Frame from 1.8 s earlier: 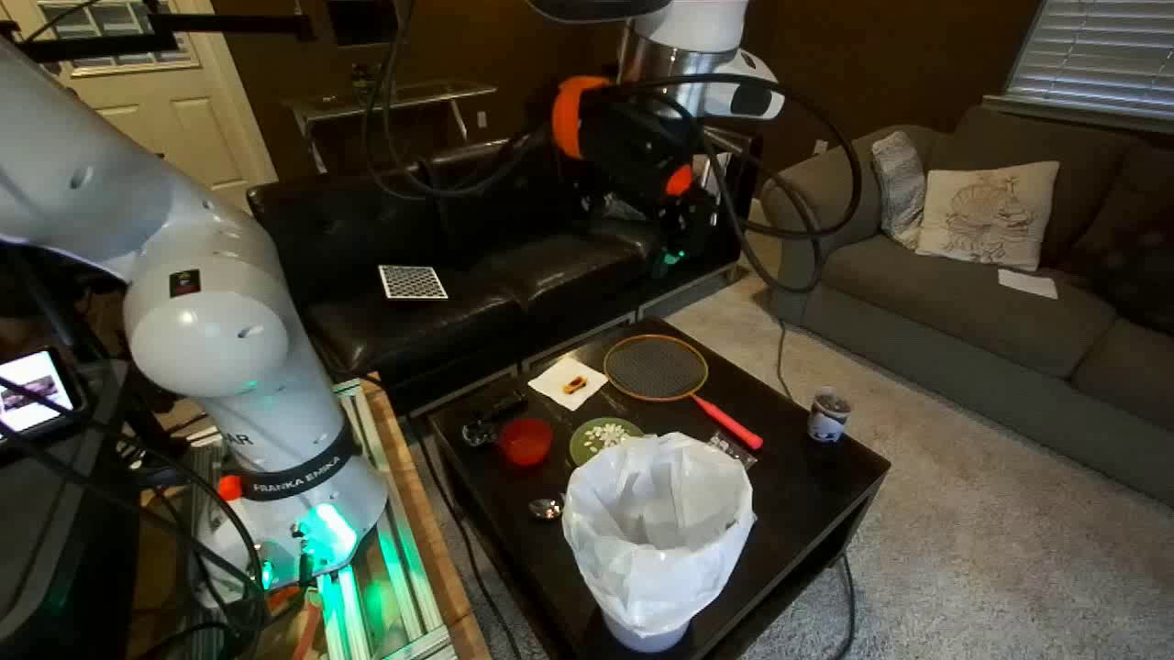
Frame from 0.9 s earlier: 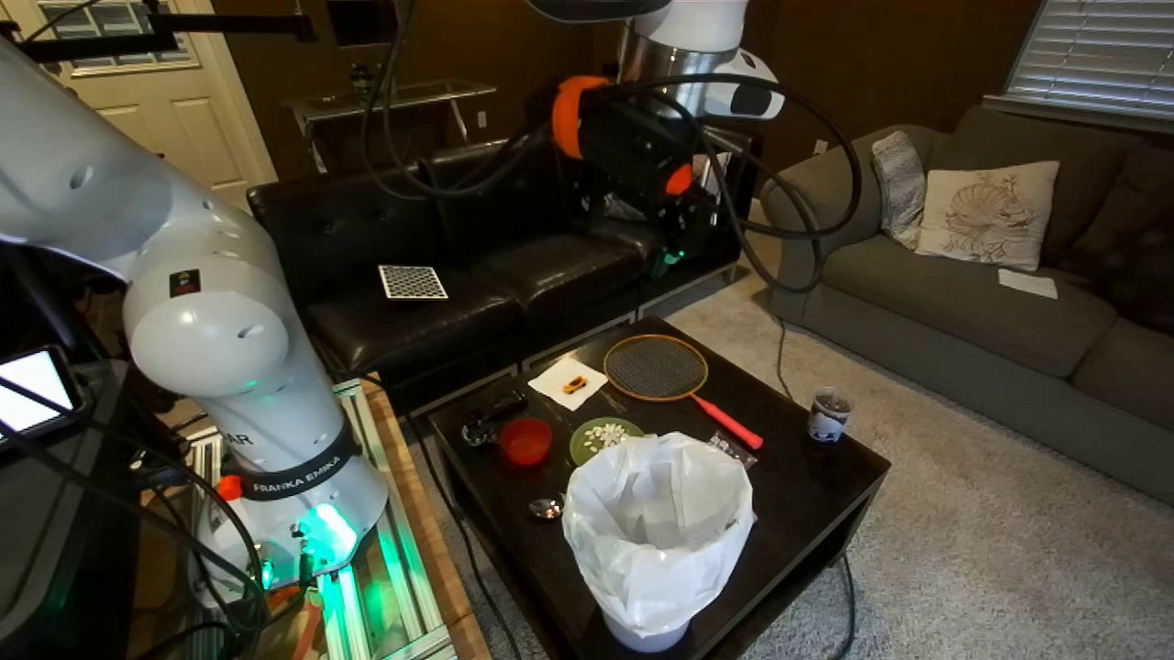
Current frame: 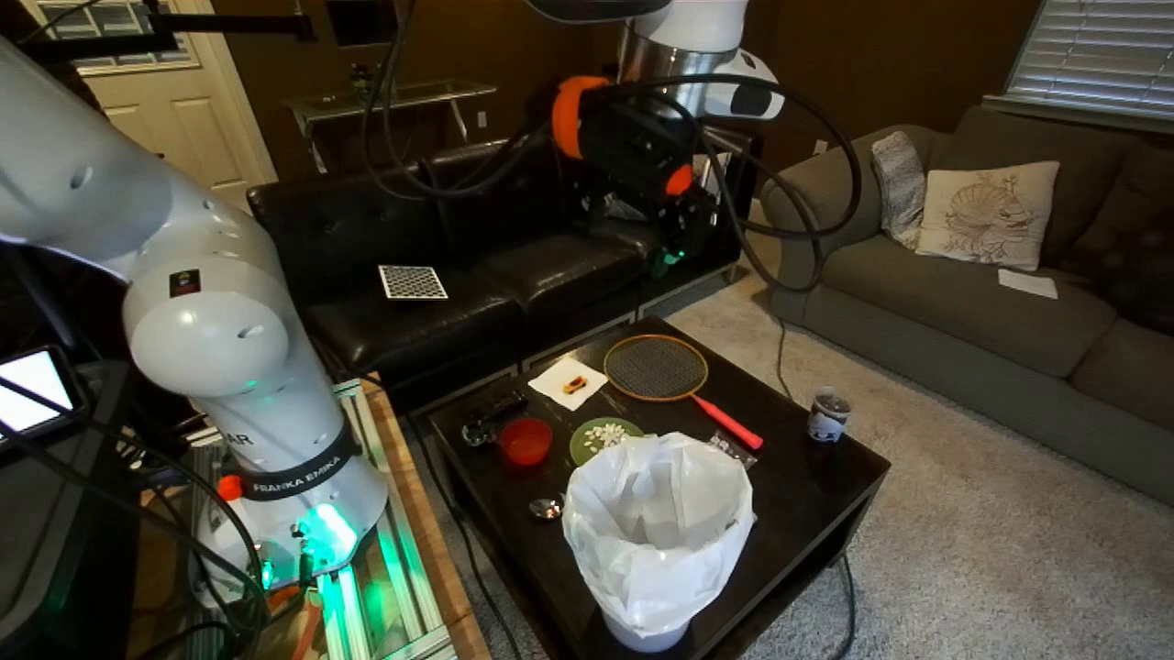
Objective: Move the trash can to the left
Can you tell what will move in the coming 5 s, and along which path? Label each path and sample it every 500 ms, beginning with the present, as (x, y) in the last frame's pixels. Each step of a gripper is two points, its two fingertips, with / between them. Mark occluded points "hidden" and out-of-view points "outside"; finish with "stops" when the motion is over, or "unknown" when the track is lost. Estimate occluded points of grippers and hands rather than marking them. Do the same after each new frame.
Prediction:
gripper: (661, 274)/(601, 233) (661, 274)/(601, 233) (661, 274)/(601, 233) (661, 274)/(601, 233) (676, 304)/(621, 263) (681, 412)/(639, 368) (686, 424)/(646, 381) (696, 441)/(667, 396) (687, 474)/(667, 428) (693, 488)/(678, 453) (686, 477)/(682, 466)

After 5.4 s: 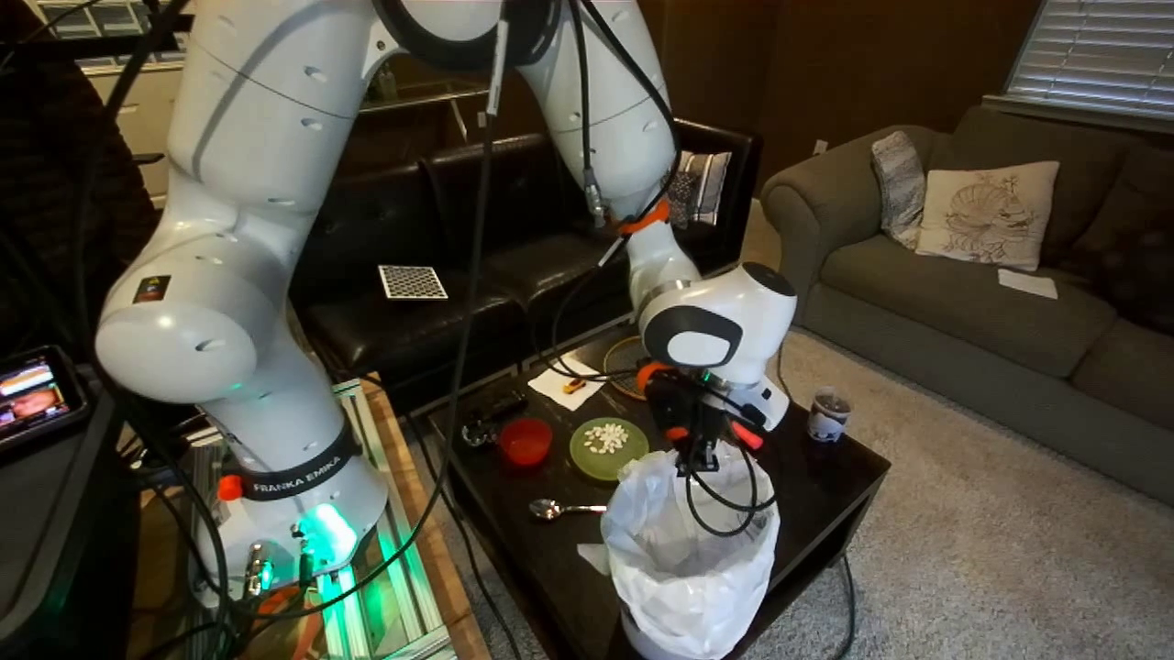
trash can with white liner: (688, 556) (698, 487) (697, 438) (689, 386) (669, 323) (657, 292) (655, 301) (675, 325) (687, 351) (687, 365) (686, 369)
gripper: (681, 476)/(680, 473) (671, 415)/(670, 414) (649, 341)/(647, 341) (652, 334)/(650, 334) (625, 271)/(624, 272) (614, 260)/(612, 261) (611, 271)/(610, 271) (633, 298)/(632, 299) (642, 327)/(640, 328) (644, 336)/(642, 336) (641, 338)/(640, 338)

